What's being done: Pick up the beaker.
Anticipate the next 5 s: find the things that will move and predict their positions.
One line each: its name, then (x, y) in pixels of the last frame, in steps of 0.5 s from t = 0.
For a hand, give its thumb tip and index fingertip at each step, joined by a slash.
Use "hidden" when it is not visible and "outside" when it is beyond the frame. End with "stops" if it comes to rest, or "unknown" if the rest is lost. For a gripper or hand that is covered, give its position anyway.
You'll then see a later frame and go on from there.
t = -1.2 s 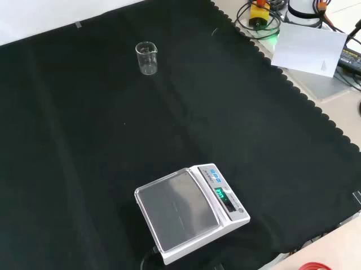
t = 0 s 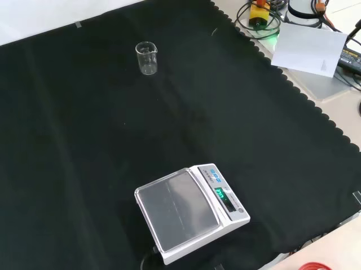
white five-fingered robot hand: outside (195, 23)/(152, 4) (187, 38)/(143, 15) (175, 43)/(136, 22) (164, 47)/(125, 28) (152, 56)/(119, 42) (155, 58)/(125, 45) (158, 59)/(131, 48) (159, 63)/(134, 56) (162, 65)/(137, 59) (160, 61)/(135, 54)

